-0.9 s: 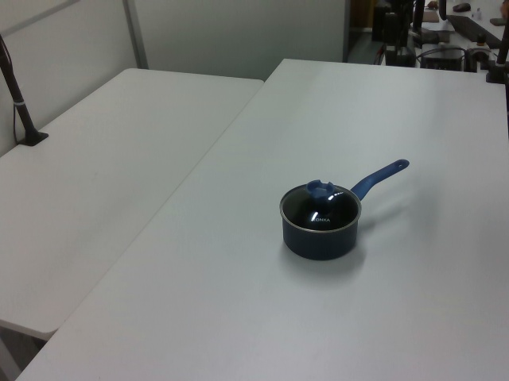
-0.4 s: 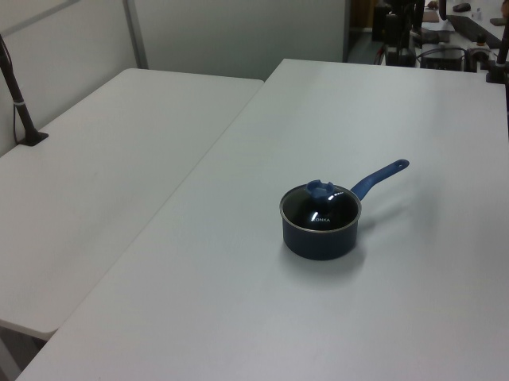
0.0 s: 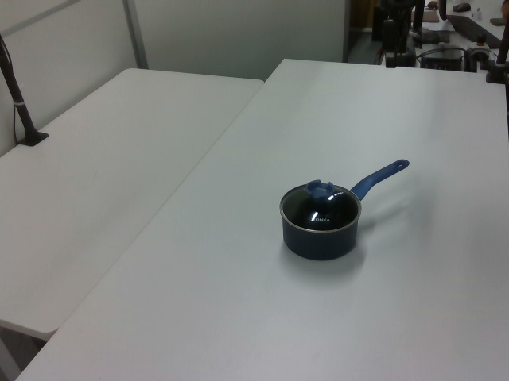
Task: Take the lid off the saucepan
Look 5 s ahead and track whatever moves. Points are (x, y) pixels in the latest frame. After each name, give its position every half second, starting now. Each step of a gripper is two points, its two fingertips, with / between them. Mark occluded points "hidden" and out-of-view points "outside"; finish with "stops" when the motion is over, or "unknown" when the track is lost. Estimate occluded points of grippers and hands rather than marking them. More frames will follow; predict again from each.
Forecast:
glass lid with blue knob: (321, 206) (321, 206) (321, 206) (321, 206) (321, 206) (320, 206) (320, 207) (319, 199) (318, 181) (322, 152) (333, 117)
gripper: (400, 54)/(391, 68) (383, 73)/(374, 88) (349, 122)/(342, 140) (335, 149)/(326, 169) (323, 177)/(311, 199) (322, 184)/(312, 207) (320, 190)/(313, 205) (317, 183)/(310, 199) (320, 160)/(312, 175) (321, 138)/(313, 151) (336, 100)/(329, 111)

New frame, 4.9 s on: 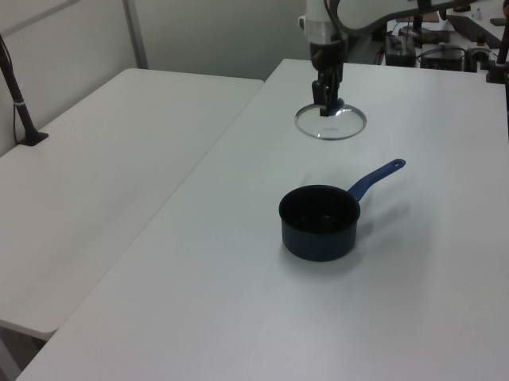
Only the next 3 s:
glass lid with blue knob: (331, 121) (341, 107) (333, 122) (331, 143) (330, 152) stops
gripper: (333, 105)/(325, 117) (345, 91)/(336, 101) (336, 109)/(328, 118) (335, 129)/(327, 139) (332, 140)/(324, 151) (334, 136)/(322, 150) (340, 95)/(325, 109)

